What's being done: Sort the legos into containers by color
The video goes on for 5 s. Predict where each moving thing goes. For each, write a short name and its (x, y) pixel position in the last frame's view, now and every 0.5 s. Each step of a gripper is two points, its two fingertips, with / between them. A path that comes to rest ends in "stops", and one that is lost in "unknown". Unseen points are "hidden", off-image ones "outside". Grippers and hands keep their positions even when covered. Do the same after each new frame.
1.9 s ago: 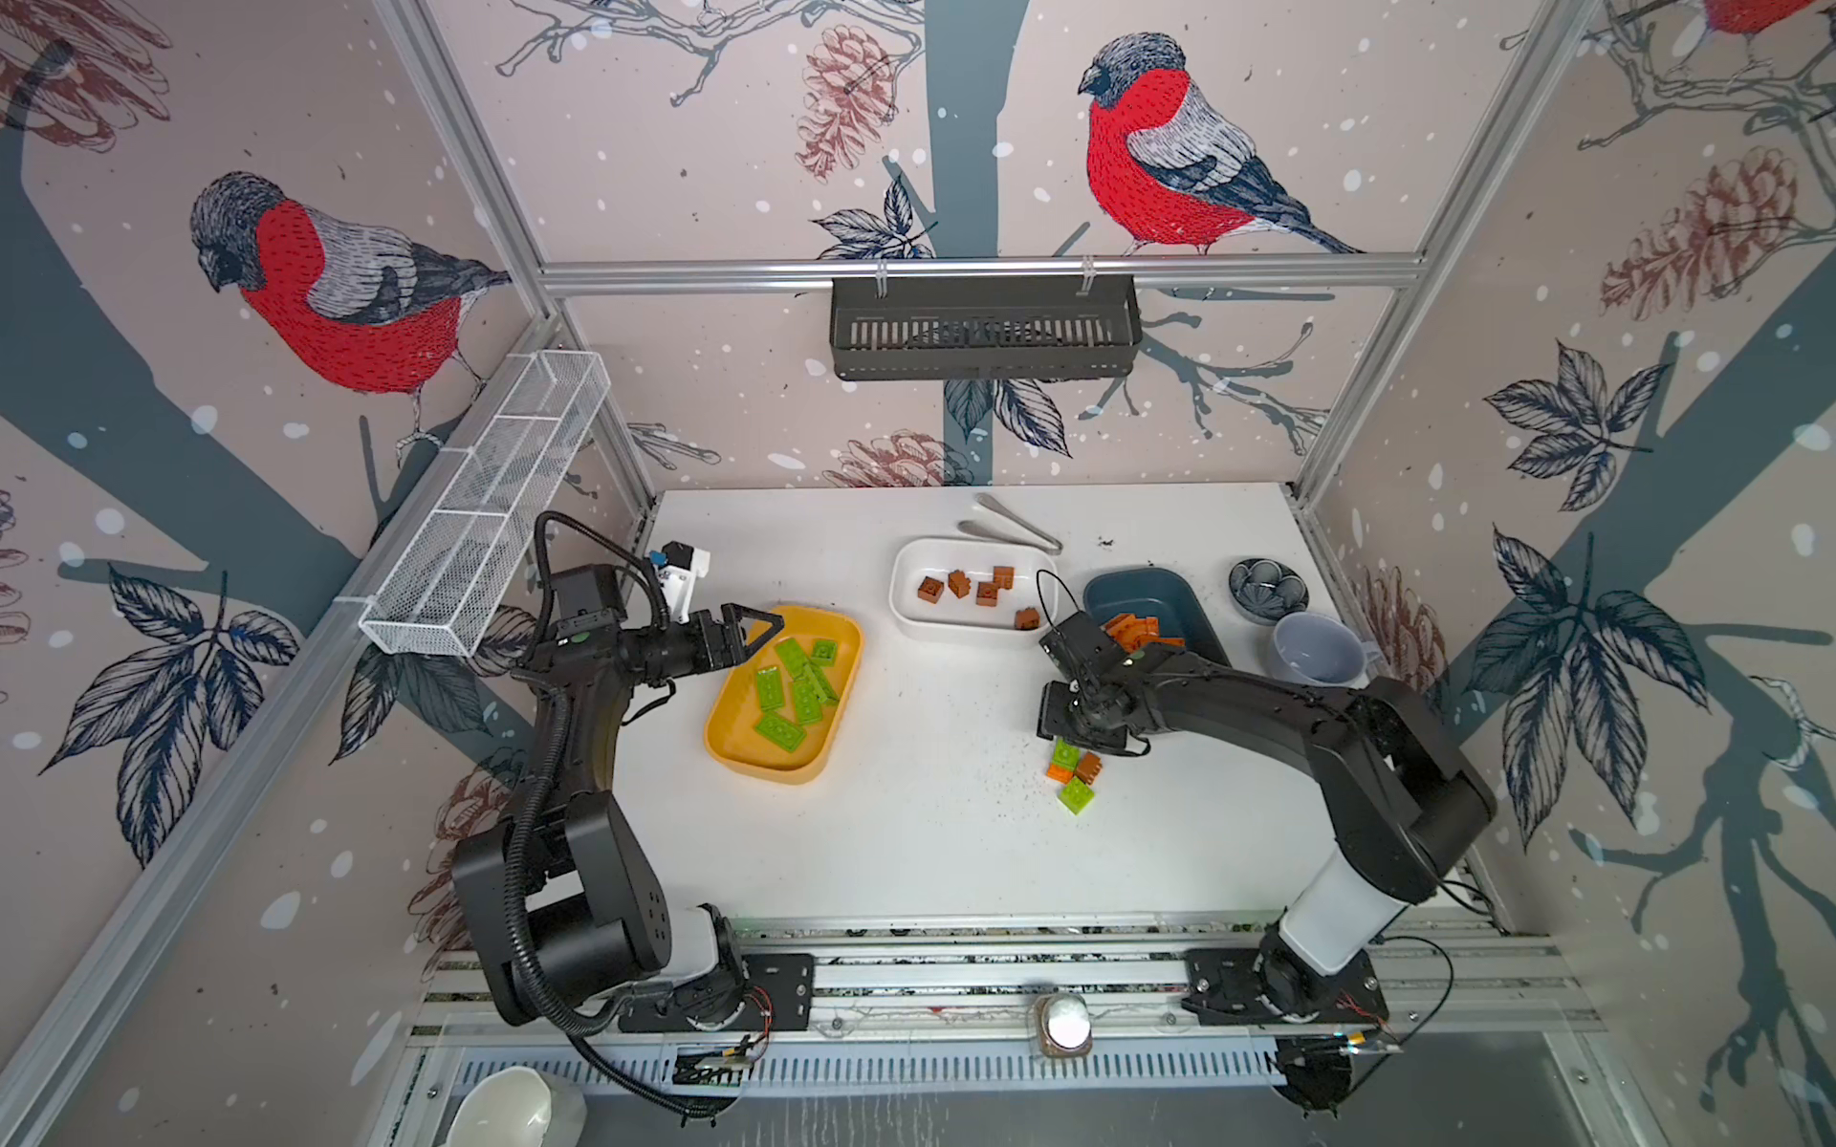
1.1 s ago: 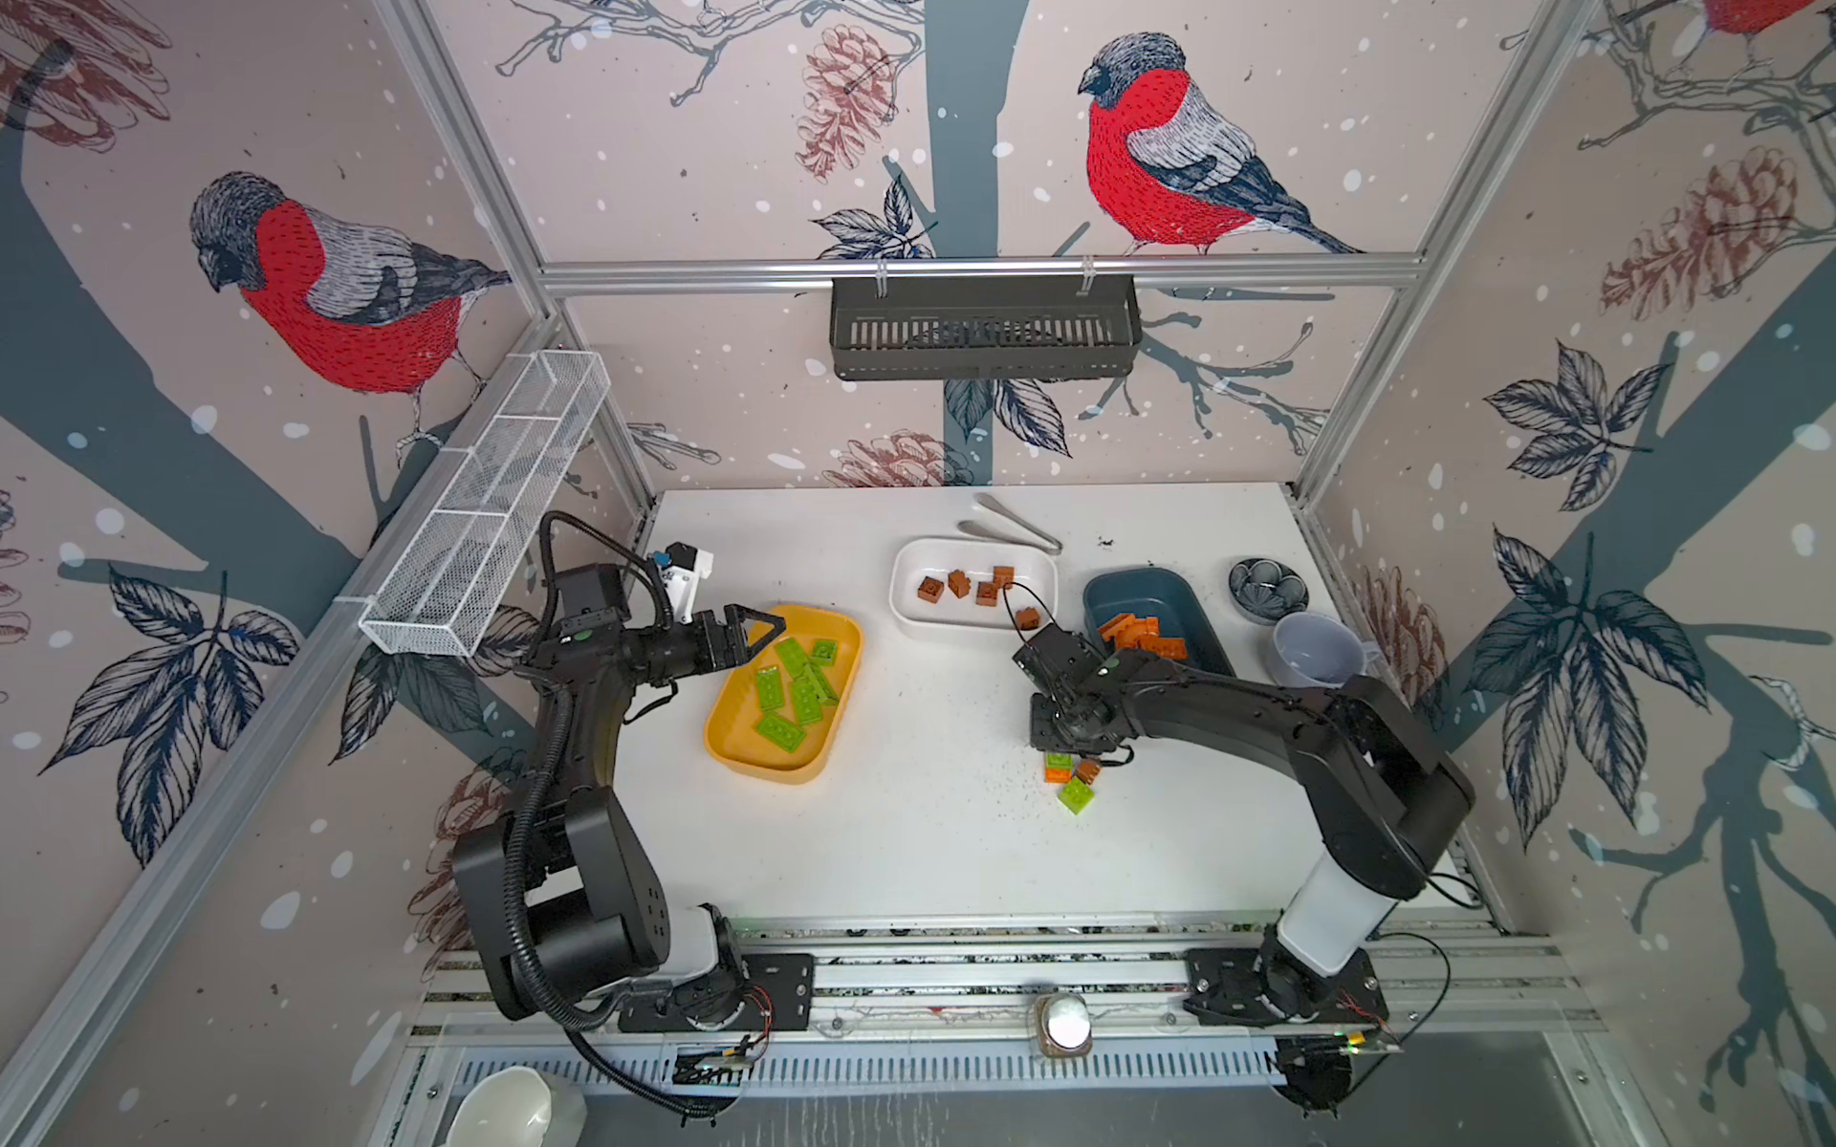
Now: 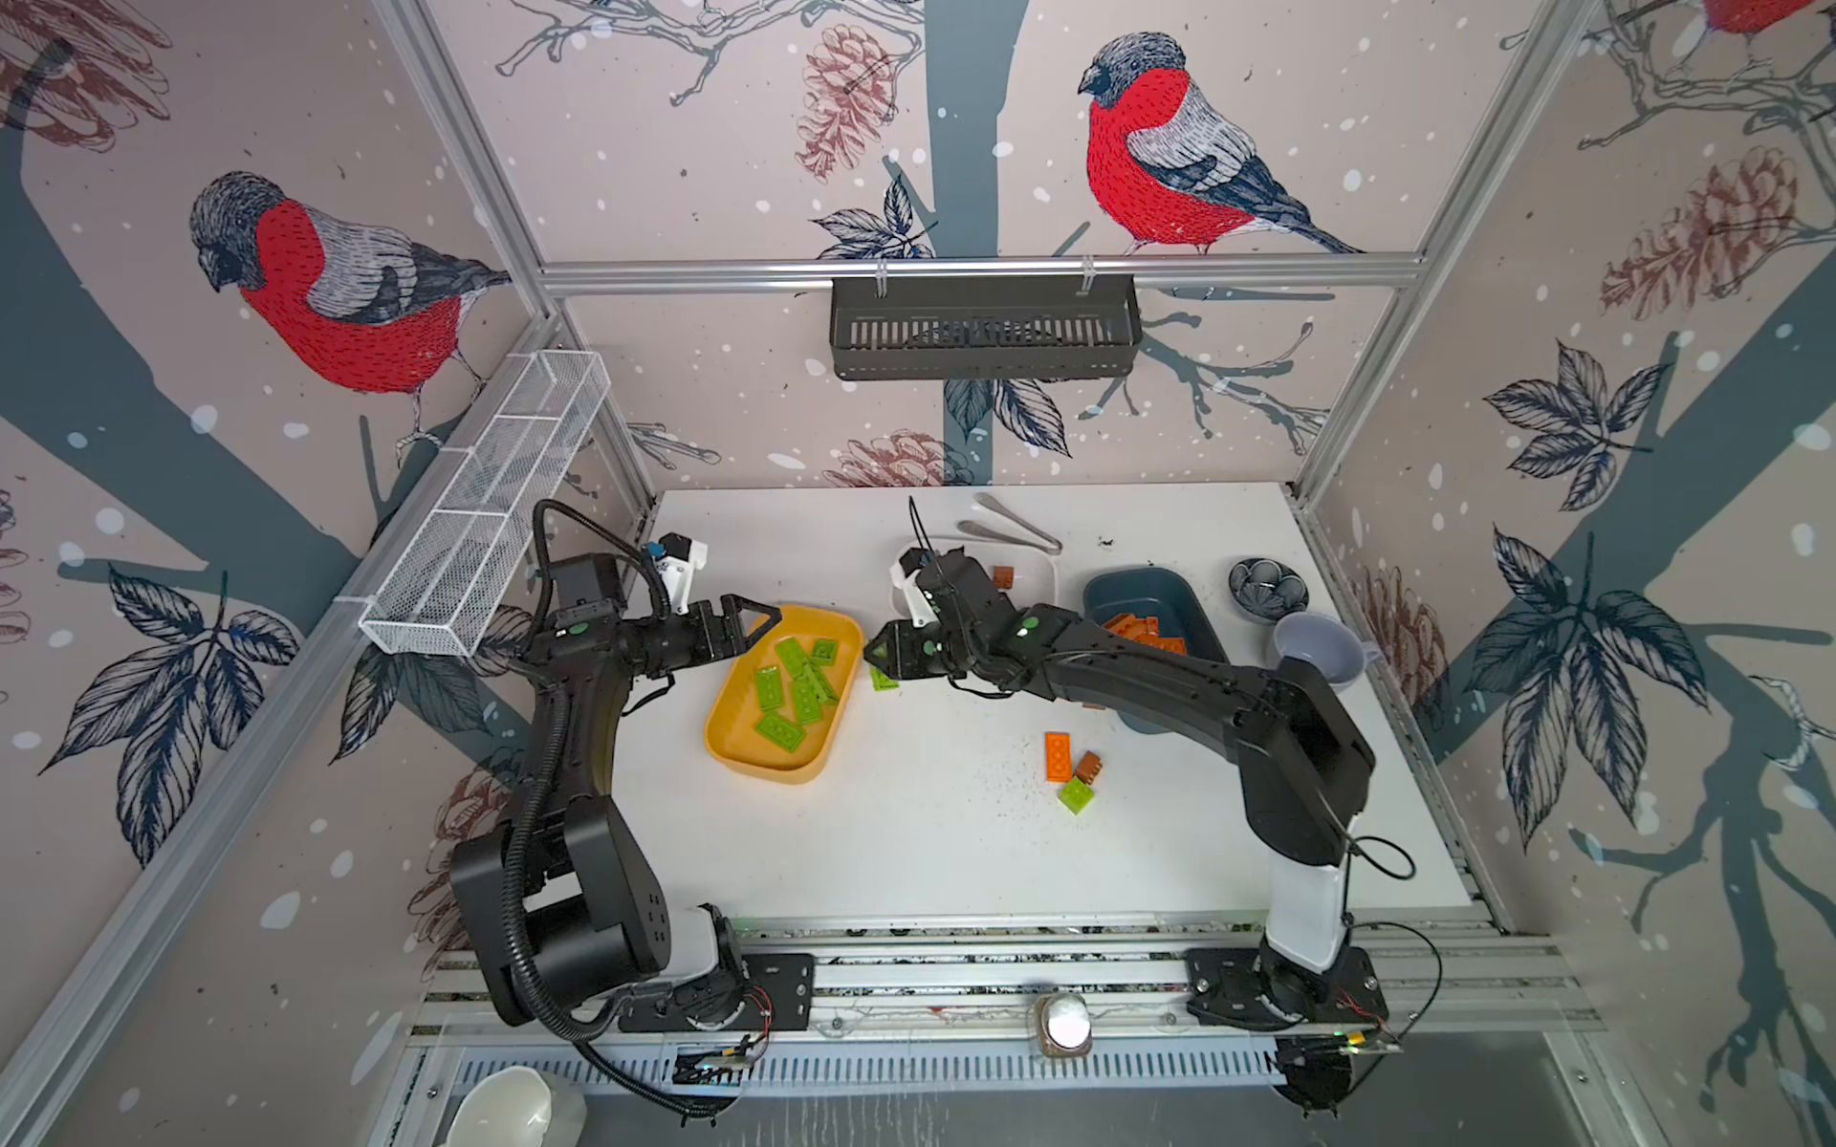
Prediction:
green lego brick: (884, 677) (819, 666) stops
orange lego brick: (1059, 757) (1059, 757) (1059, 757) (1059, 757) (1059, 757) (1059, 764) hidden hidden hidden (1176, 691) hidden
robot's left gripper: (740, 625)/(778, 614) (741, 627)/(778, 615) (743, 633)/(781, 621) (756, 642)/(791, 628) (767, 635)/(802, 623) (768, 641)/(803, 629) (770, 646)/(805, 634) (773, 640)/(808, 629) (782, 627)/(813, 615) stops
robot's right gripper: (868, 652)/(884, 650) (805, 638)/(823, 635) (846, 627)/(887, 621) (976, 682)/(1034, 681) (1031, 718)/(1079, 727) (1032, 746)/(1072, 754) (1048, 757)/(1068, 760) (1082, 666)/(1103, 669) (1173, 653)/(1197, 658) (1117, 664)/(1167, 675) (1069, 760)/(1121, 778)

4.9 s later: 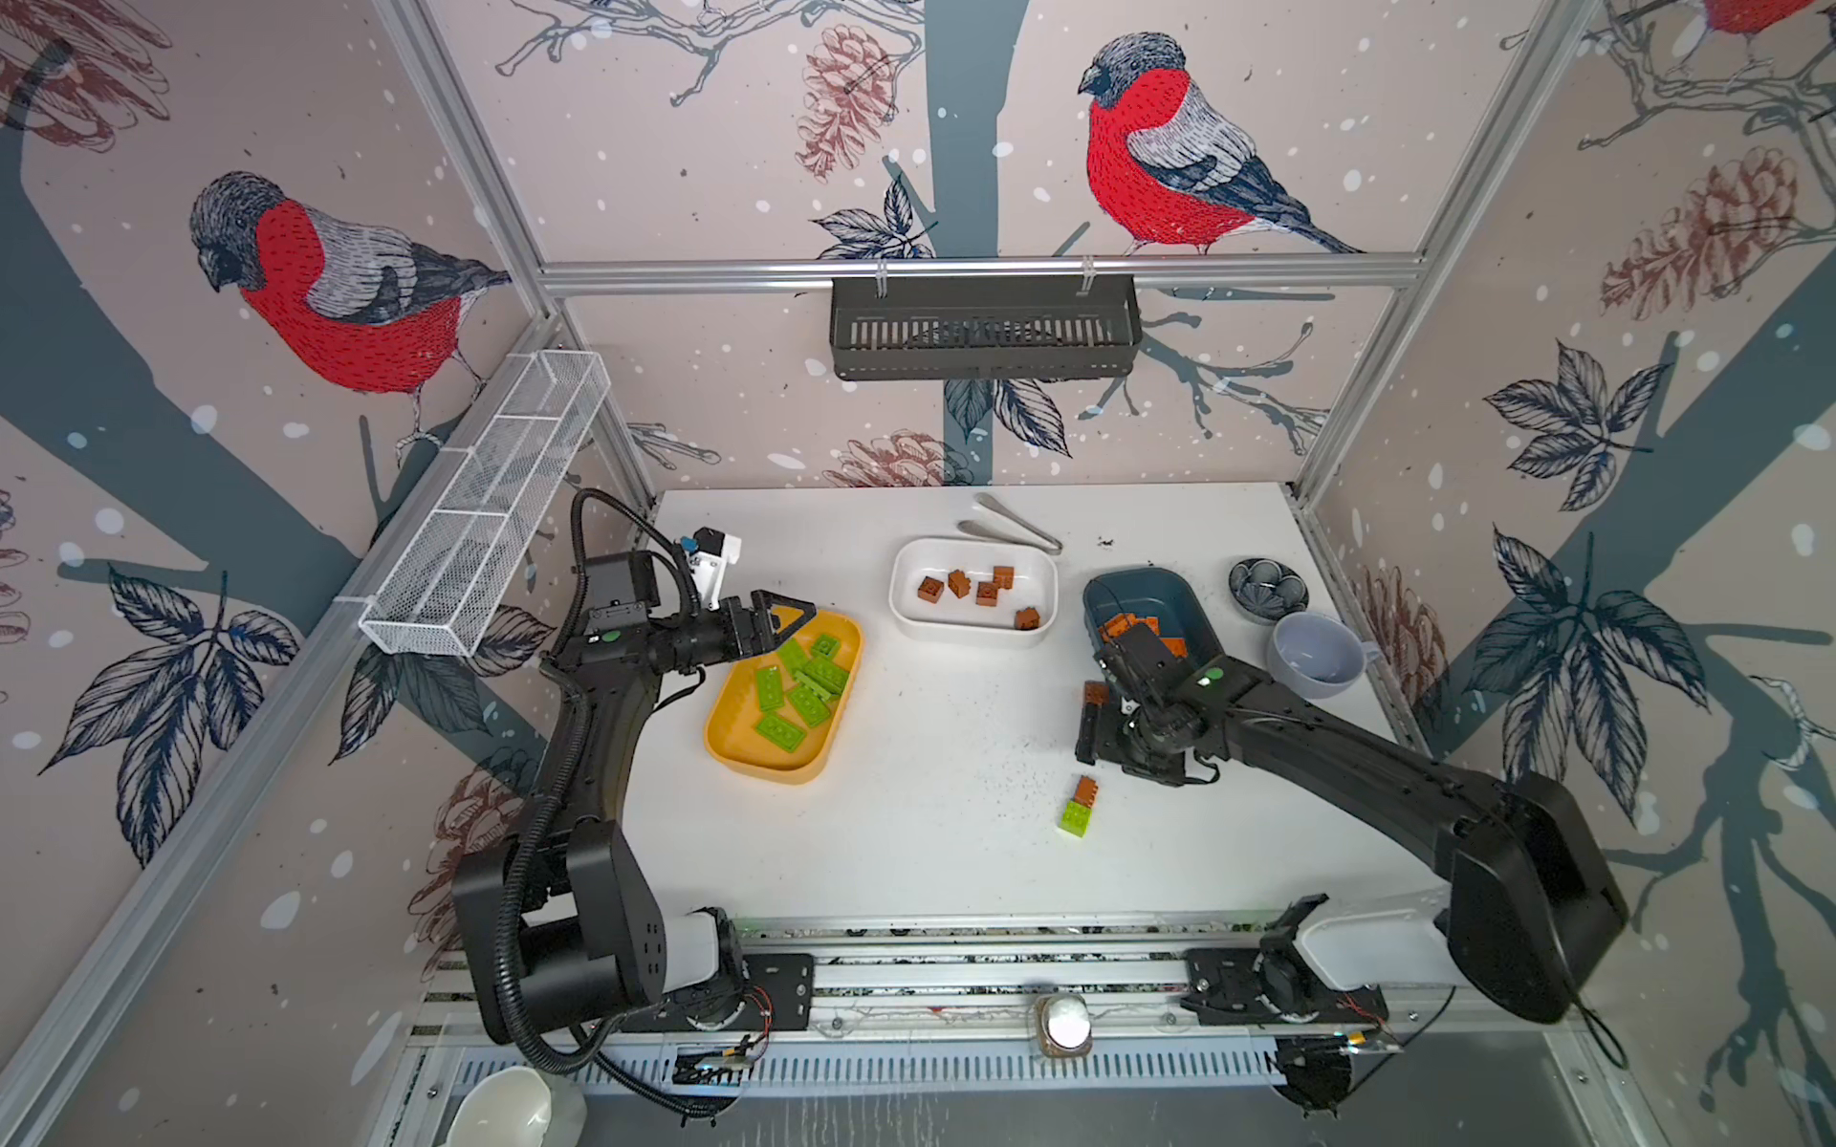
brown lego brick: (1084, 789) (1084, 789) hidden hidden hidden hidden (1021, 591) stops
robot's right gripper: (1076, 747)/(1130, 764) (1059, 778)/(1090, 790) (1072, 774)/(1085, 779) (1032, 633)/(1046, 636) (1028, 568)/(1042, 570) (1020, 573)/(1063, 579) (1032, 717)/(1092, 727) (1046, 807)/(1099, 826) (1063, 813)/(1094, 826) (1040, 769)/(1061, 775) (872, 681)/(890, 683)

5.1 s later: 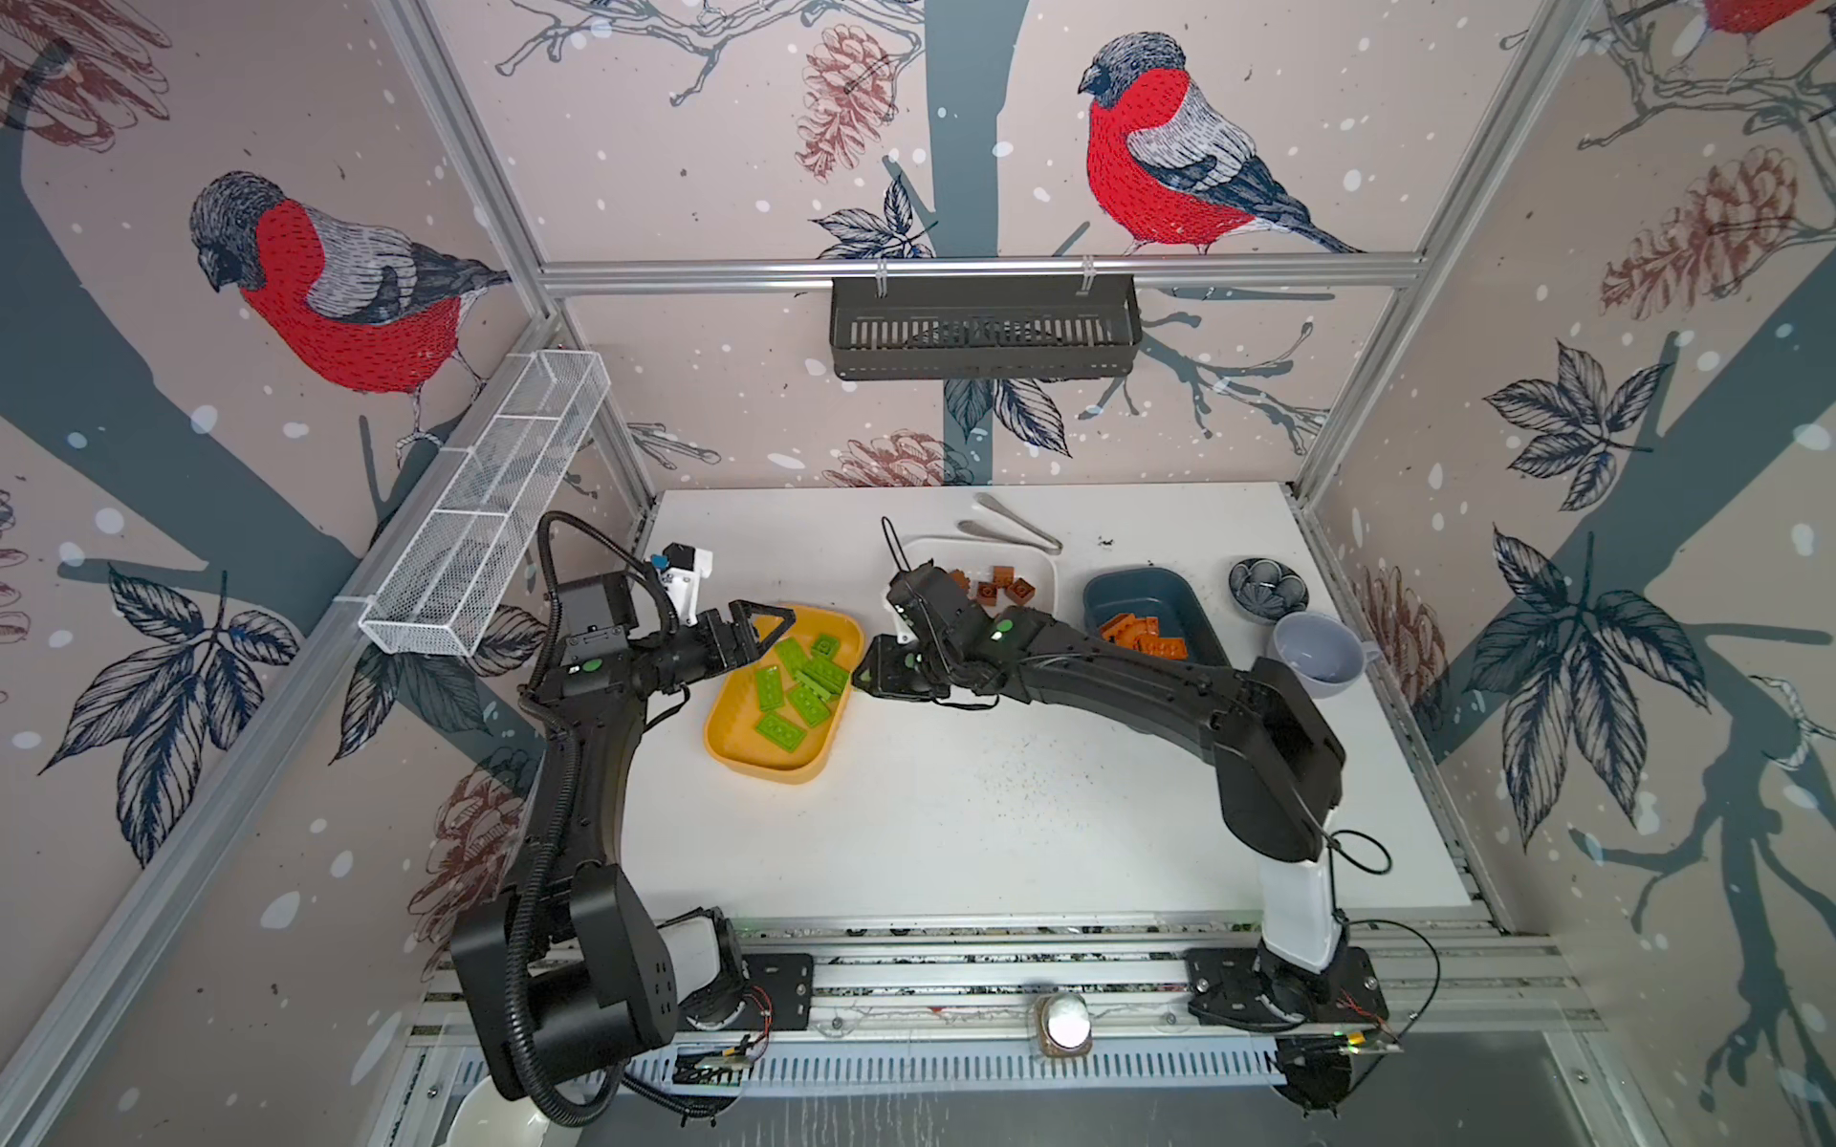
brown lego brick: hidden hidden hidden (1093, 694) hidden hidden (1044, 703) (1044, 703) hidden hidden hidden
robot's right gripper: (855, 679)/(873, 681) (780, 697)/(813, 701) (859, 657)/(901, 662) (1010, 687)/(1067, 694) (1040, 684)/(1095, 692) (1036, 680)/(1087, 685) (995, 679)/(1045, 681) (1016, 684)/(1064, 686) (1037, 697)/(1056, 699) (1004, 596)/(1024, 598) (1012, 571)/(1054, 576)

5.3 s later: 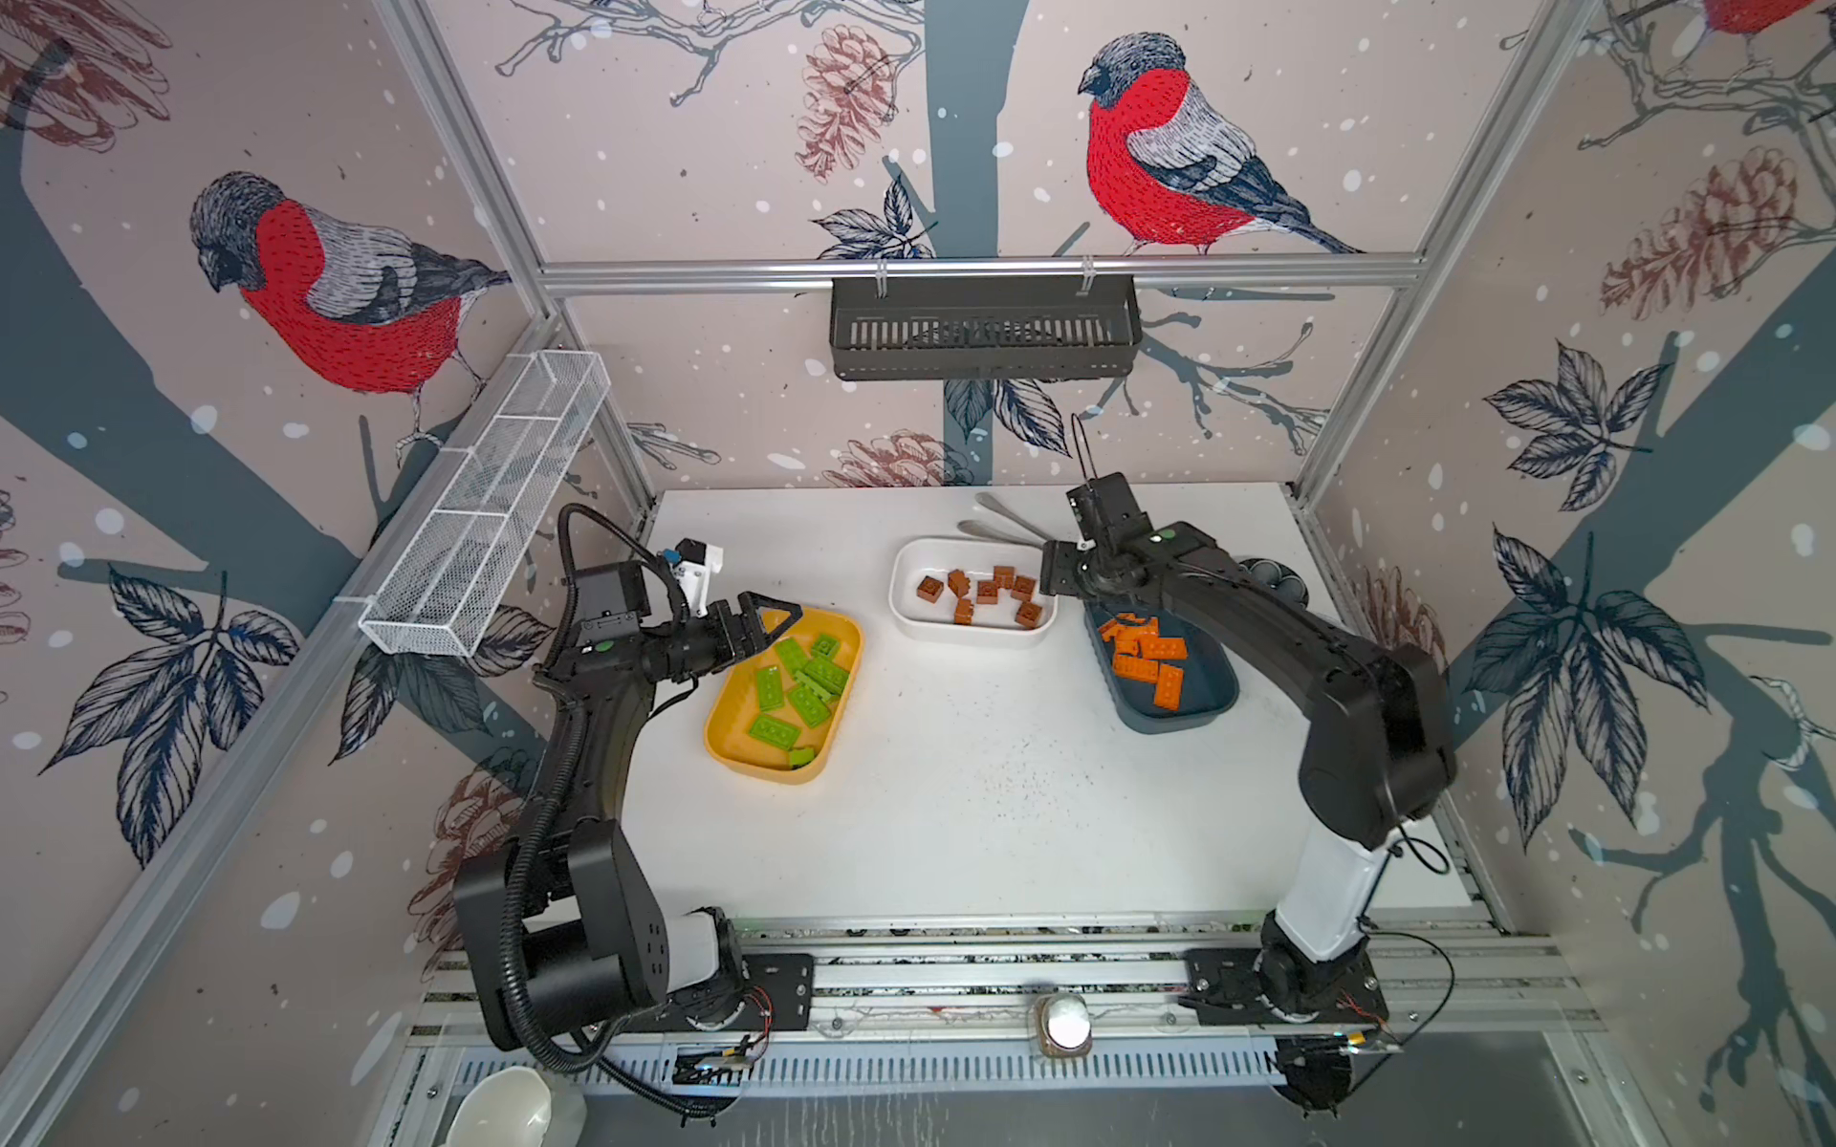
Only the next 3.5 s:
robot's left gripper: (766, 628)/(799, 611) (697, 628)/(759, 617) (679, 633)/(747, 629) (698, 603)/(763, 607) (718, 592)/(778, 598) (717, 615)/(780, 620) (725, 632)/(787, 636) (724, 633)/(787, 637)
robot's right gripper: (1046, 568)/(1094, 575) (1191, 616)/(1260, 631) (1243, 655)/(1314, 675) (1226, 640)/(1296, 656) stops

